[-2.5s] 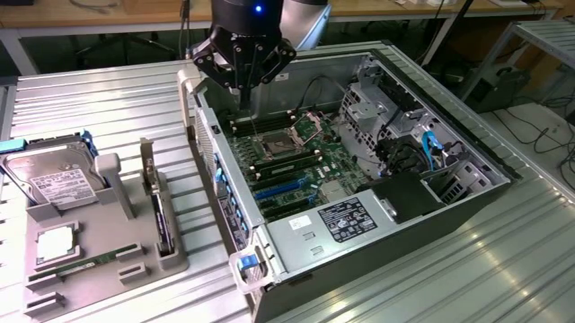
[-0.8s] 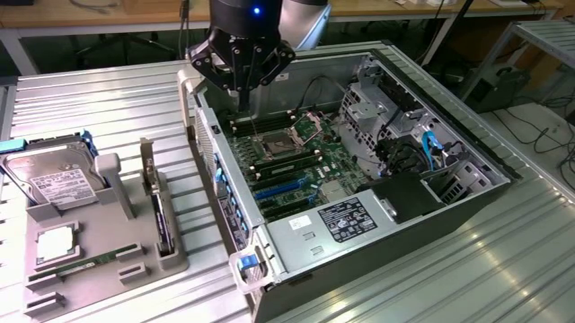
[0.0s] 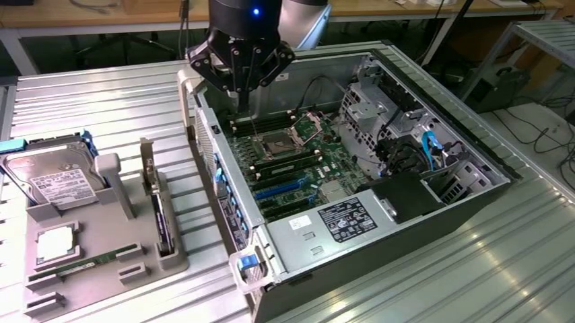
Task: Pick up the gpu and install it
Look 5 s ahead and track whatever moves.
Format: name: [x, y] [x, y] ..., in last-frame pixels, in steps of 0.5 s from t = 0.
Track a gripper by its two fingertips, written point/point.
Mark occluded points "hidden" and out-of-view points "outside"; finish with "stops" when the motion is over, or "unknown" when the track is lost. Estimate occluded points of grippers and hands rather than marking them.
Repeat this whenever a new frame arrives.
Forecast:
gripper: [242, 108]/[242, 108] [241, 110]/[241, 110] [239, 111]/[238, 111] [236, 111]/[235, 111] [232, 113]/[232, 113] [228, 115]/[228, 115] [224, 117]/[223, 117] [219, 119]/[218, 119] [214, 121]/[214, 121] [210, 122]/[209, 122] [204, 124]/[204, 124]

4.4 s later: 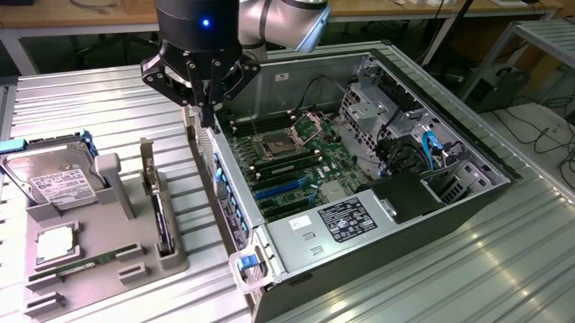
gripper: [210, 122]/[210, 122] [205, 124]/[205, 124] [201, 126]/[200, 126] [196, 128]/[196, 128] [191, 130]/[191, 130] [186, 132]/[186, 132] [180, 135]/[180, 135] [175, 137]/[175, 138] [171, 140]/[170, 140] [166, 142]/[165, 142] [160, 144]/[160, 145]

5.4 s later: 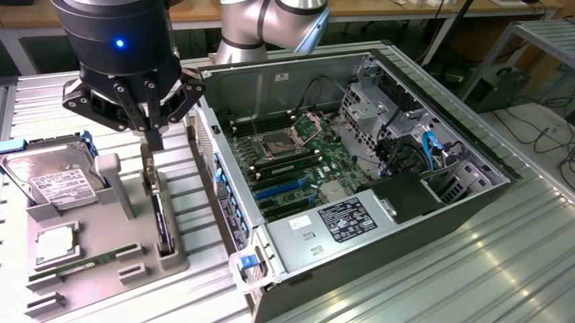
gripper: [157, 146]/[156, 146] [152, 148]/[152, 149] [149, 150]/[149, 150] [149, 150]/[148, 150] [149, 150]/[148, 150] [149, 150]/[148, 150] [158, 148]/[139, 152] [168, 145]/[127, 152] [175, 143]/[119, 153] stops

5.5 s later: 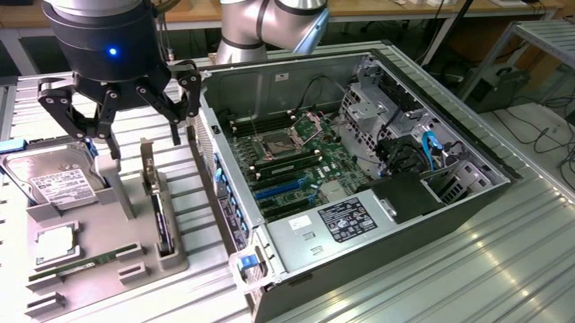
gripper: [174, 141]/[120, 153] [174, 144]/[122, 157] [175, 149]/[124, 162] [176, 154]/[126, 168] [177, 159]/[128, 173] [177, 162]/[129, 175] [178, 164]/[129, 178] [178, 166]/[130, 179] stops

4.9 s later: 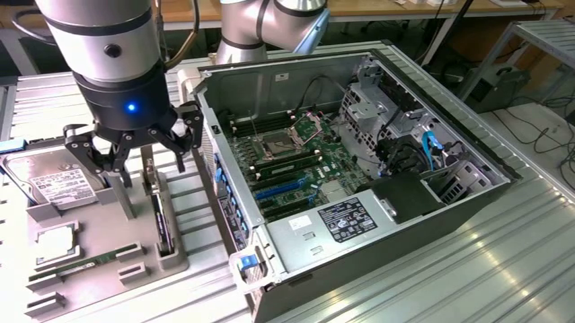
gripper: [179, 169]/[131, 182] [179, 172]/[133, 186] [180, 176]/[134, 190] [181, 179]/[135, 192] [181, 183]/[137, 196] [180, 187]/[137, 200] [179, 191]/[135, 204] [178, 194]/[135, 207] [178, 197]/[136, 211] [179, 200]/[137, 214] [179, 204]/[138, 217]

